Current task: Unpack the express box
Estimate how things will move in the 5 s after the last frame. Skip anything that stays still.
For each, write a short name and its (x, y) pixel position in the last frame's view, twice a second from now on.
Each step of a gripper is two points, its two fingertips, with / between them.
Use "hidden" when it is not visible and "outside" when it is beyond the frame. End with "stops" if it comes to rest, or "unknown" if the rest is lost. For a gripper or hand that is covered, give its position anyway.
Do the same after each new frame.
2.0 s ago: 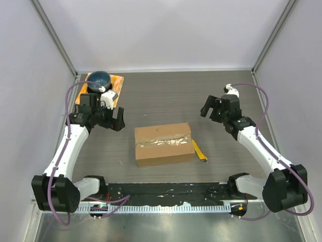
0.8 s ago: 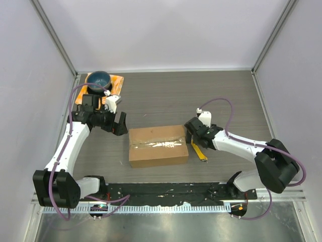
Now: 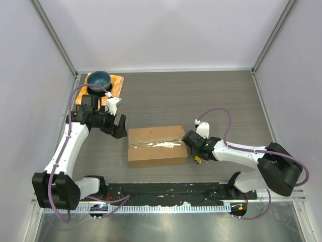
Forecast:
yellow utility knife: (196, 152) (194, 140) (169, 135) (154, 141) (151, 145) (148, 146) (148, 146) (151, 136) (154, 118) (156, 111) (155, 116)
robot's left gripper: (113, 127)/(127, 134) (119, 119)/(129, 132) (125, 117)/(129, 139) (138, 125)/(137, 147) (143, 129)/(139, 149) (143, 136)/(139, 148) (140, 142)/(140, 142) (142, 138)/(142, 139) (147, 124)/(148, 125) (152, 123)/(152, 123) (152, 127)/(152, 128)
robot's right gripper: (195, 150)/(200, 150) (191, 134)/(196, 134) (166, 133)/(170, 132) (151, 141)/(154, 140) (146, 146)/(149, 145) (144, 146)/(147, 146) (143, 146)/(146, 145) (150, 123)/(161, 119) (167, 124)/(176, 114) (157, 118)/(163, 110) (147, 116)/(150, 111)

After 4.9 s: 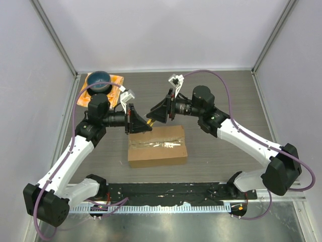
yellow utility knife: (155, 115) (155, 117) (155, 117) (161, 116) (168, 112) (174, 106) hidden hidden hidden (166, 113) (157, 117)
robot's left gripper: (152, 127)/(152, 128) (151, 129)/(151, 129) (151, 129)/(151, 130) (147, 123)/(151, 135) (129, 141)/(133, 159) (129, 145)/(131, 164) (126, 132)/(130, 150) (130, 122)/(138, 138) (125, 117)/(136, 127) (126, 124)/(136, 130) (131, 126)/(138, 130)
robot's right gripper: (147, 116)/(150, 111) (150, 122)/(153, 118) (151, 121)/(152, 118) (152, 121)/(153, 120) (169, 109)/(171, 108) (173, 108)/(175, 107) (175, 122)/(178, 121) (181, 130)/(183, 129) (183, 110)/(186, 109) (160, 112)/(162, 110) (149, 116)/(151, 114)

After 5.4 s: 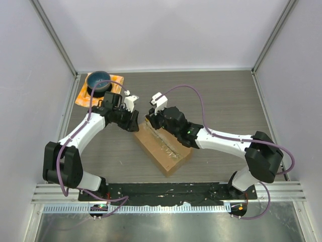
yellow utility knife: (150, 119) (150, 120) (151, 121) (153, 123) (157, 126) (154, 122) (156, 123) (153, 130) (150, 135) (150, 134) (151, 124)
robot's left gripper: (133, 126)/(139, 130) (133, 126)/(139, 130) (133, 126)/(138, 129) (135, 127)/(138, 129) (135, 127)/(137, 129) (129, 125)/(139, 131) (138, 129)/(139, 146) (141, 127)/(141, 144) (146, 138)/(143, 149) (145, 143)/(145, 143) (145, 132)/(145, 133)
robot's right gripper: (147, 116)/(149, 115) (146, 117)/(148, 115) (146, 118)/(148, 116) (151, 123)/(153, 121) (155, 128)/(157, 126) (155, 127)/(157, 125) (155, 123)/(157, 121) (153, 136)/(154, 134) (148, 134)/(149, 132) (147, 137)/(148, 135) (163, 115)/(171, 103)

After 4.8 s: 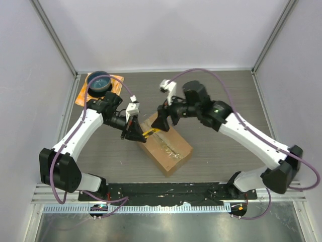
yellow utility knife: (151, 132) (151, 116) (150, 114) (150, 115) (150, 121) (156, 122) (153, 120) (151, 119) stops
robot's left gripper: (146, 140)/(146, 140) (146, 123)/(146, 124) (146, 123)/(146, 124) (145, 123)/(145, 124) (143, 114)/(140, 128) (133, 113)/(141, 125) (128, 122)/(140, 131) (133, 125)/(140, 130) stops
robot's right gripper: (152, 126)/(160, 114) (157, 122)/(162, 112) (142, 124)/(148, 114) (140, 115)/(142, 112) (145, 118)/(147, 116) (153, 118)/(155, 116) (150, 116)/(151, 115) (147, 115)/(149, 113) stops

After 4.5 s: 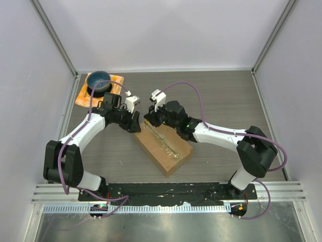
taped cardboard box: (163, 144) (163, 144) (163, 145) (164, 148) (163, 151) (157, 158) (157, 153) (156, 144) (157, 144) (158, 145) (156, 146)
yellow utility knife: (149, 119) (149, 120) (150, 121) (152, 123) (153, 125) (153, 130) hidden hidden (153, 114) (156, 115) hidden
robot's left gripper: (135, 126)/(140, 130) (135, 126)/(140, 130) (136, 127)/(139, 128) (138, 127)/(140, 128) (139, 127)/(141, 128) (140, 128)/(141, 128) (139, 124)/(139, 125) (129, 110)/(130, 111) (139, 112)/(143, 114) (144, 116)/(144, 116) (133, 119)/(134, 119)
robot's right gripper: (145, 116)/(147, 115) (146, 117)/(147, 115) (145, 118)/(147, 117) (148, 121)/(150, 119) (149, 123)/(151, 121) (151, 127)/(153, 126) (150, 120)/(152, 119) (148, 111)/(150, 109) (149, 111)/(150, 110) (152, 110)/(154, 108) (154, 112)/(156, 110)

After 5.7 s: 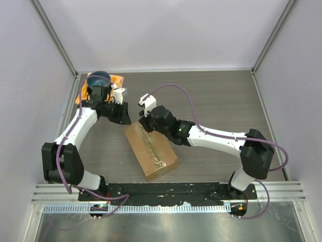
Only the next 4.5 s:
taped cardboard box: (151, 148) (151, 148) (151, 148) (151, 148) (151, 148) (152, 150) (153, 152) (152, 157) (152, 163) (152, 163)
robot's left gripper: (126, 121)/(131, 122) (130, 123)/(134, 123) (132, 123)/(134, 123) (132, 123)/(133, 123) (132, 123)/(133, 123) (133, 123)/(134, 123) (135, 125)/(135, 125) (135, 125)/(135, 125) (128, 123)/(129, 123) (142, 115)/(146, 117)
robot's right gripper: (141, 120)/(143, 119) (139, 119)/(141, 118) (137, 118)/(139, 117) (137, 119)/(139, 118) (137, 120)/(139, 119) (140, 123)/(142, 121) (142, 127)/(144, 126) (145, 133)/(147, 132) (147, 142)/(149, 141) (145, 141)/(147, 139)

